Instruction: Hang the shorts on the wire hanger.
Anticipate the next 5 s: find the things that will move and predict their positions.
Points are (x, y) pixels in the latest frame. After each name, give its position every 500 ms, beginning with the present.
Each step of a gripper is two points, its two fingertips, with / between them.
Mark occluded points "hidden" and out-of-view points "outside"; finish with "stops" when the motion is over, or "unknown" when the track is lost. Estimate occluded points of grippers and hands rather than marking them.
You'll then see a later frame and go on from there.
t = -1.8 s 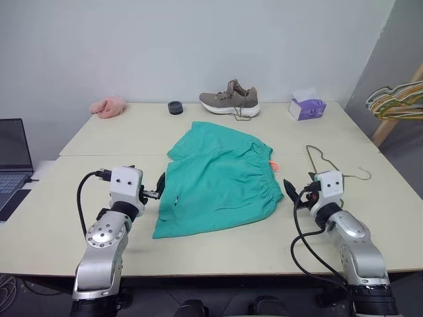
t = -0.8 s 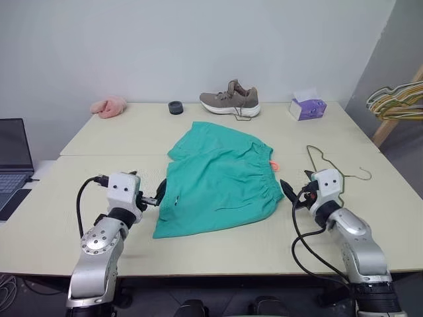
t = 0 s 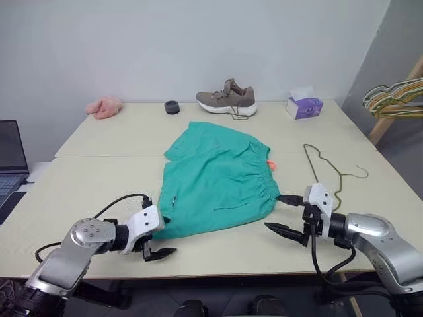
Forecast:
teal shorts: (214, 180) (212, 175) (210, 171) (208, 181) (209, 210) (212, 230) (215, 233) (213, 233) (212, 234) (211, 234) (207, 235)
green wire hanger: (330, 174) (327, 173) (324, 172) (323, 172) (322, 172) (322, 172) (323, 172) (318, 169) (312, 167) (298, 156) (241, 170)
left gripper: (170, 220)/(177, 250) (169, 204)/(172, 221) (167, 198)/(167, 205) (158, 223)/(160, 227) (149, 272)/(151, 279) (157, 279)/(156, 301) (178, 220)/(182, 247) (189, 184)/(199, 209) (189, 182)/(199, 207) (176, 166)/(189, 189) (163, 163)/(176, 178)
right gripper: (276, 197)/(264, 223) (263, 195)/(257, 223) (255, 192)/(253, 215) (258, 203)/(258, 212) (273, 241)/(271, 247) (272, 260)/(280, 280) (285, 204)/(285, 224) (312, 171)/(302, 185) (321, 180)/(315, 189) (314, 173)/(312, 178) (274, 164)/(275, 168)

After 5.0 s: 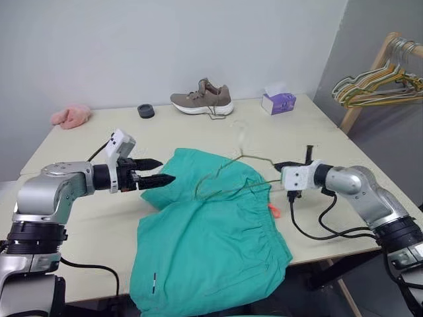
green wire hanger: (241, 170) (222, 166) (210, 165) (211, 166) (216, 174) (222, 186) (223, 192) (228, 190) (272, 191) (315, 203) (319, 213)
left gripper: (163, 163)/(176, 178) (176, 187)/(184, 200) (184, 203)/(188, 212) (185, 203)/(187, 207) (183, 202)/(185, 206) (184, 206)/(186, 210) (184, 209)/(186, 213) (182, 200)/(185, 212) (173, 191)/(180, 210) (169, 190)/(178, 211) (174, 190)/(182, 212)
right gripper: (274, 164)/(275, 168) (256, 157)/(257, 160) (245, 154)/(245, 158) (251, 159)/(250, 177) (263, 166)/(260, 198) (261, 189)/(259, 213) (257, 208)/(256, 219) (261, 215)/(259, 219) (293, 226)/(291, 229) (328, 247)/(327, 251) (336, 261)/(334, 265)

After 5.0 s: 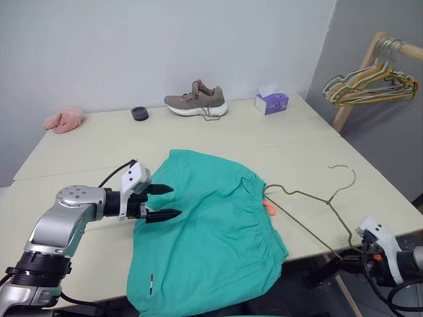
teal shorts: (202, 236) (202, 235) (202, 235) (201, 235) (200, 234) (201, 232) (199, 231) (197, 231) (195, 236) (194, 236) (192, 237)
green wire hanger: (319, 213) (311, 216) (301, 211) (291, 206) (280, 200) (267, 187) (252, 180) (239, 185) (228, 188) (227, 185) (224, 181)
left gripper: (174, 190)/(182, 212) (173, 192)/(182, 214) (173, 192)/(182, 214) (173, 192)/(182, 213) (173, 191)/(182, 212) (173, 175)/(185, 197) (181, 157)/(192, 182) (195, 170)/(198, 199) (191, 184)/(194, 198) (194, 197)/(196, 203) (191, 202)/(193, 205)
right gripper: (336, 261)/(334, 265) (329, 264)/(327, 268) (318, 258)/(317, 262) (308, 253)/(307, 256) (296, 245)/(295, 248) (284, 226)/(282, 229) (281, 208)/(279, 211) (276, 202)/(275, 205) (268, 202)/(267, 205) (268, 198)/(267, 202) (306, 200)/(307, 226)

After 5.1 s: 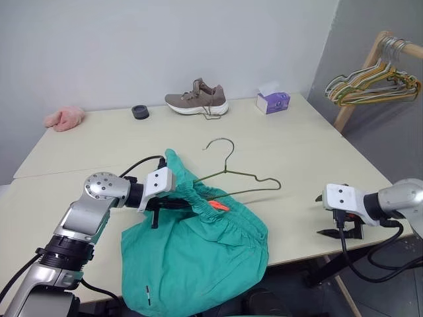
teal shorts: (191, 238) (191, 238) (197, 233) (203, 230) (205, 234) (207, 236) (210, 235) (213, 235) (213, 236) (216, 236) (227, 232)
green wire hanger: (223, 180) (223, 178) (218, 169) (213, 165) (209, 177) (207, 190) (210, 199) (219, 202) (219, 206) (223, 206) (247, 196)
left gripper: (190, 202)/(192, 205) (190, 201)/(192, 205) (188, 197)/(190, 200) (186, 198)/(188, 201) (178, 211)/(180, 214) (172, 215)/(174, 219) (173, 221)/(175, 224) (183, 223)/(185, 227) (184, 227)/(186, 230) (183, 218)/(186, 225) (181, 177)/(188, 198)
right gripper: (315, 200)/(317, 232) (272, 228)/(264, 254) (267, 216)/(263, 229) (265, 204)/(265, 207) (267, 201)/(266, 204) (270, 202)/(270, 206) (269, 198)/(268, 205) (262, 196)/(259, 218) (259, 207)/(254, 226) (258, 215)/(257, 219) (276, 216)/(274, 219)

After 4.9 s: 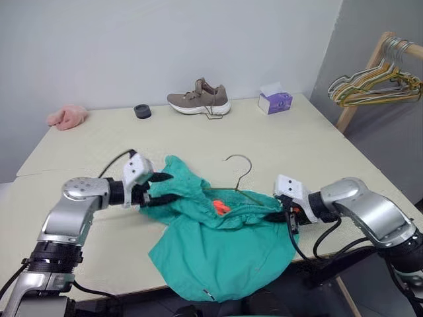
teal shorts: (217, 234) (265, 224) (326, 213) (376, 191) (401, 192) (405, 190) (403, 177) (402, 176) (402, 186) (402, 196) (400, 200)
green wire hanger: (231, 197) (308, 189) (378, 188) hidden hidden hidden hidden hidden hidden hidden hidden
left gripper: (174, 176)/(181, 197) (211, 178)/(217, 205) (249, 175)/(254, 208) (282, 160)/(289, 196) (303, 152)/(312, 190) (325, 145)/(335, 187) (337, 142)/(347, 186) (341, 143)/(351, 187) (350, 145)/(358, 189) (358, 147)/(365, 192) (282, 145)/(297, 174)
right gripper: (265, 215)/(264, 219) (319, 218)/(317, 221) (372, 225)/(371, 228) outside outside outside outside outside outside outside outside

